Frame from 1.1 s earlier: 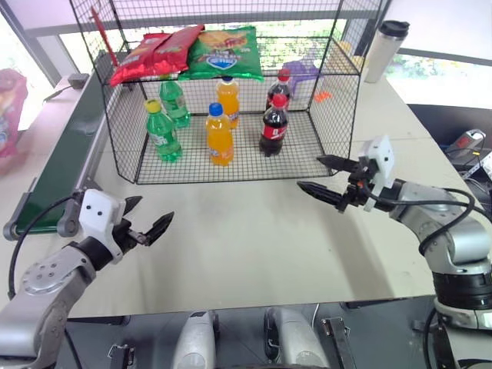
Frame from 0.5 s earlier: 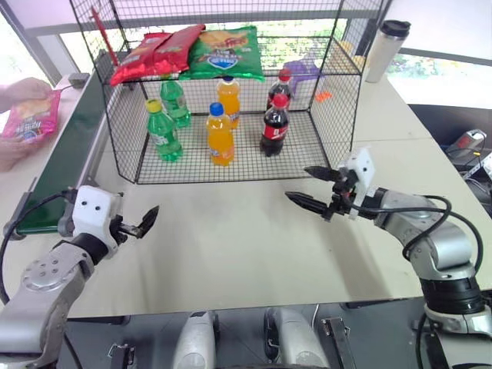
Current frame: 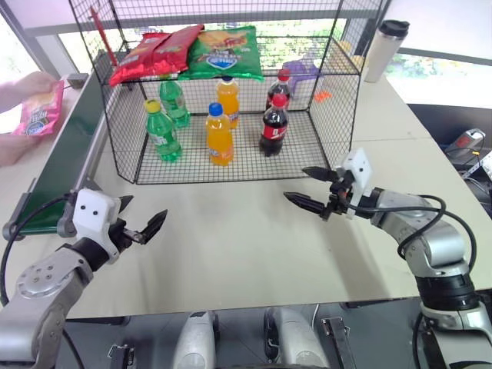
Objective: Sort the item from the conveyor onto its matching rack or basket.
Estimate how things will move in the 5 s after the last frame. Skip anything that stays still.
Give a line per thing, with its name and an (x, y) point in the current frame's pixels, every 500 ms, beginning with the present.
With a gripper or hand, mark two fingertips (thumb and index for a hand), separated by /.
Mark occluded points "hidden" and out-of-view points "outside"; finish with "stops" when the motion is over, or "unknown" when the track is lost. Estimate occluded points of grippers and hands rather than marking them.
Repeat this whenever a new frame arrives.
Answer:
pink chip bag: (40, 109) (65, 92) (95, 71) (90, 98) (75, 122) (58, 155) (48, 184) (41, 202) (42, 200) (45, 186) (38, 153)
left gripper: (133, 196)/(168, 210) (128, 196)/(164, 209) (121, 195)/(158, 207) (118, 195)/(156, 207) (45, 192)/(94, 213) (2, 243)/(37, 257) outside (11, 224)/(22, 255) (4, 201)/(21, 231) (12, 183)/(27, 207) (18, 152)/(27, 166)
right gripper: (301, 170)/(283, 194) (294, 166)/(276, 190) (289, 162)/(271, 187) (290, 162)/(271, 186) (271, 135)/(256, 163) (222, 139)/(214, 176) (219, 150)/(210, 186) (227, 151)/(216, 185) (229, 153)/(218, 187) (231, 155)/(220, 188) (235, 153)/(222, 186)
hand on the left: (42, 138)/(35, 135) (60, 115)/(59, 116) (81, 88)/(87, 94) outside outside outside outside outside outside outside outside
hand on the right: (52, 88)/(58, 81) (69, 71)/(75, 62) (88, 54)/(95, 42) (25, 91)/(32, 75) outside outside outside outside outside outside outside

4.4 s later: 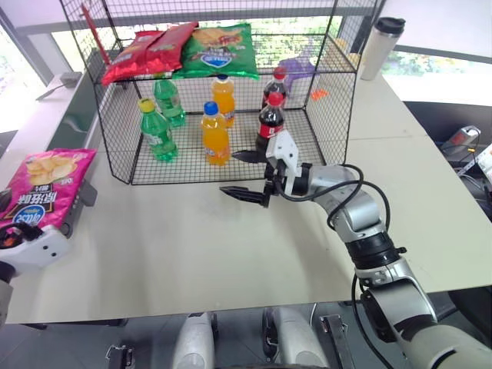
pink chip bag: (46, 192) (39, 160) (32, 128) (37, 104) (158, 89) (211, 93) (230, 89) (327, 45) (347, 23) (306, 37) (295, 34)
left gripper: (11, 189)/(27, 215) (17, 158)/(27, 175) (23, 127)/(28, 134) outside (114, 83)/(118, 88) (171, 87)/(175, 91) (161, 90)/(168, 98) (115, 68)/(137, 94) (169, 98)/(188, 118) (168, 113)/(191, 131) (166, 117)/(189, 133)
right gripper: (231, 155)/(219, 188) (234, 153)/(221, 186) (238, 151)/(224, 184) (271, 104)/(262, 131) (269, 102)/(266, 130) (254, 110)/(244, 131) (259, 112)/(255, 117) (334, 63)/(330, 67) (357, 36)/(353, 39) (317, 45)/(313, 49) (304, 37)/(298, 46)

